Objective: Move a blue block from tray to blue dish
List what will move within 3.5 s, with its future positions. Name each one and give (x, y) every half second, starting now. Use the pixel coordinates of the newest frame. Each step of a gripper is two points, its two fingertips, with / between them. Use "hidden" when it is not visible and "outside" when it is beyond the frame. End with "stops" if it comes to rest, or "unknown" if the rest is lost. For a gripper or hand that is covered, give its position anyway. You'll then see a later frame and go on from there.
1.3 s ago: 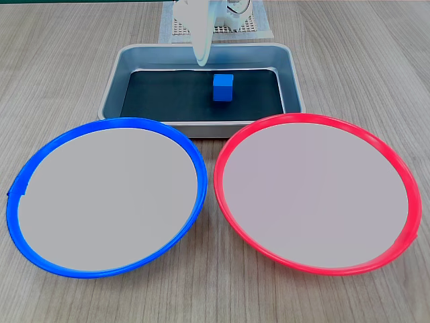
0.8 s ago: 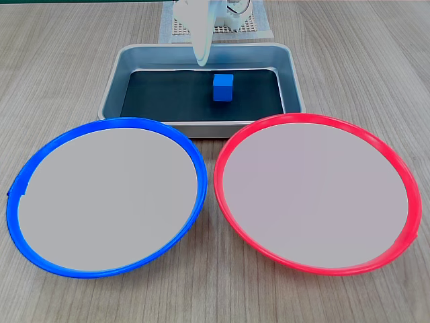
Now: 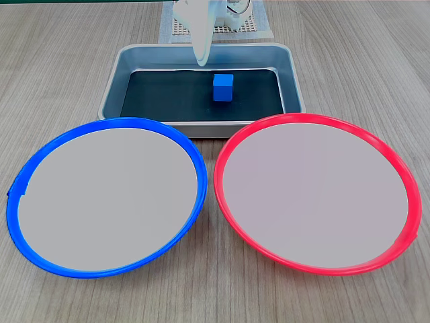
blue block: (223, 87) (223, 87) (223, 86) (224, 79) (170, 134) (103, 205) (89, 219) (89, 219)
white robot gripper: (201, 60)/(202, 65) (214, 72)/(213, 70) (224, 83)/(222, 74) (223, 86)/(222, 75) (178, 117)/(182, 104) (123, 156)/(132, 140) (196, 78)/(199, 80) (216, 60)/(217, 66)

